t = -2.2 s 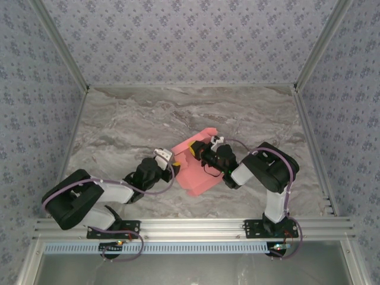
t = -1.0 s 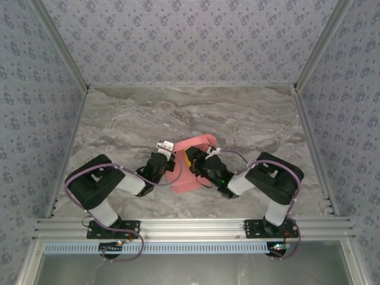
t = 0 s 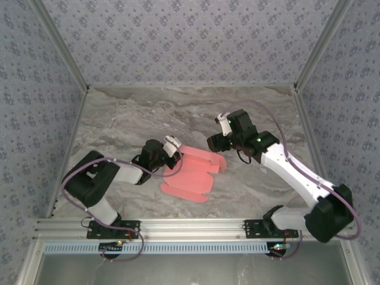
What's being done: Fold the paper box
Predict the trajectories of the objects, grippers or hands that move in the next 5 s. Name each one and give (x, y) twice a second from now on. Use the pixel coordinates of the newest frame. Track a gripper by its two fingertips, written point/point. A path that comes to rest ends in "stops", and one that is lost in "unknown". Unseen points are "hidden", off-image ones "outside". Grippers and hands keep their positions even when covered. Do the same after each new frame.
robot's left gripper: (182, 149)/(183, 150) (191, 150)/(192, 152) (188, 148)/(192, 154) (182, 150)/(187, 157) (184, 150)/(188, 155) (183, 150)/(190, 158) (179, 150)/(185, 157) (181, 149)/(185, 153) (184, 148)/(188, 152) (176, 144)/(183, 151) (185, 145)/(188, 148)
robot's right gripper: (211, 141)/(224, 135) (197, 148)/(205, 144) (198, 150)/(203, 148) stops

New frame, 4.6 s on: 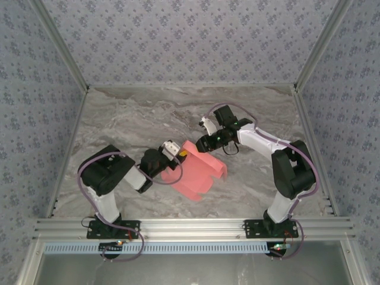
robot's left gripper: (178, 144)/(186, 150) (187, 145)/(189, 146) (189, 145)/(190, 146) (187, 147)/(190, 149) (186, 148)/(187, 148) (186, 150)/(191, 155) (185, 147)/(189, 151) (187, 146)/(187, 146) stops

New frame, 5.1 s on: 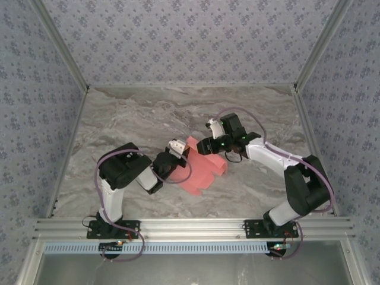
pink paper box: (195, 165) (195, 164) (197, 164) (188, 159) (178, 149) (179, 151) stops
robot's left gripper: (187, 144)/(188, 144) (180, 142)/(188, 147) (186, 142)/(190, 144) (177, 138)/(177, 138) (164, 138)/(164, 138) (167, 143)/(168, 143) (172, 145)/(172, 145) (172, 143)/(172, 143) (172, 141)/(173, 141) (168, 142)/(169, 142) (168, 142)/(168, 142)
robot's right gripper: (197, 148)/(205, 146) (202, 145)/(210, 142) (205, 144)/(213, 140) (215, 145)/(226, 140) (212, 154)/(226, 139) (209, 150)/(221, 133) (206, 149)/(217, 134) (205, 151)/(218, 136) (202, 144)/(210, 135) (196, 145)/(202, 138) (204, 143)/(212, 135)

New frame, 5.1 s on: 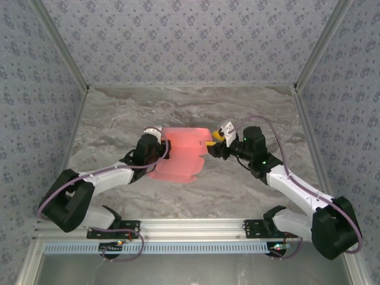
robot's left gripper: (168, 142)/(168, 142) (168, 142)/(169, 142) (168, 142)/(169, 142) (168, 144)/(169, 144) (168, 143)/(169, 143) (171, 145)/(172, 145) (172, 146)/(173, 146) (173, 146)/(174, 146) (171, 146)/(171, 146) (166, 148)/(167, 148) (162, 151)/(163, 151)
robot's right gripper: (205, 143)/(212, 135) (205, 141)/(213, 132) (206, 140)/(216, 133) (197, 143)/(206, 136) (207, 150)/(217, 139) (209, 150)/(219, 141) (205, 145)/(214, 136) (200, 145)/(205, 138) (195, 144)/(199, 139) (192, 146)/(197, 140) (187, 150)/(193, 143)

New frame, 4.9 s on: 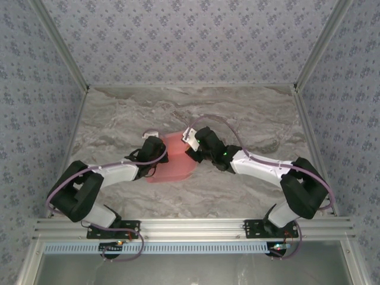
pink paper box: (174, 157) (173, 157) (173, 156) (177, 157) (180, 157) (182, 155) stops
robot's left gripper: (163, 151)/(164, 151) (163, 150)/(164, 150) (164, 149)/(165, 149) (165, 149)/(166, 149) (166, 150)/(167, 150) (166, 149)/(167, 149) (171, 148)/(172, 148) (172, 149)/(173, 149) (169, 148)/(170, 148) (166, 147)/(166, 147) (164, 148)/(168, 147)
robot's right gripper: (188, 149)/(193, 142) (188, 150)/(193, 144) (186, 152)/(193, 145) (187, 155)/(194, 147) (185, 159)/(189, 151) (200, 143)/(206, 134) (215, 146)/(221, 142) (204, 151)/(207, 147) (194, 150)/(200, 145) (192, 144)/(199, 139) (192, 137)/(196, 135)

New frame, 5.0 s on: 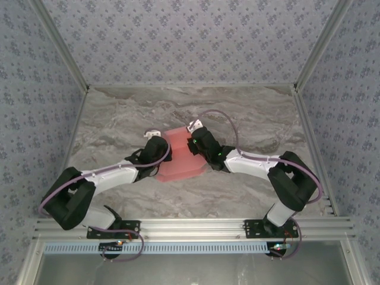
pink paper box: (182, 153) (185, 153) (192, 176) (194, 176) (195, 176) (194, 177) (191, 179) (190, 182) (190, 185) (188, 183) (188, 183)
robot's left gripper: (164, 148)/(168, 147) (161, 146)/(173, 145) (154, 151)/(168, 151) (169, 155)/(179, 156) (169, 154)/(179, 155) (173, 154)/(182, 155) (172, 154)/(181, 154) (171, 156)/(180, 156) (170, 152)/(180, 152) (158, 159)/(175, 165) (157, 171)/(174, 180)
robot's right gripper: (192, 137)/(196, 135) (197, 136)/(200, 135) (190, 155)/(192, 151) (185, 155)/(189, 148) (192, 160)/(197, 150) (195, 164)/(201, 153) (198, 168)/(203, 156) (200, 168)/(204, 157) (190, 165)/(195, 157) (188, 160)/(193, 152) (186, 159)/(191, 151)

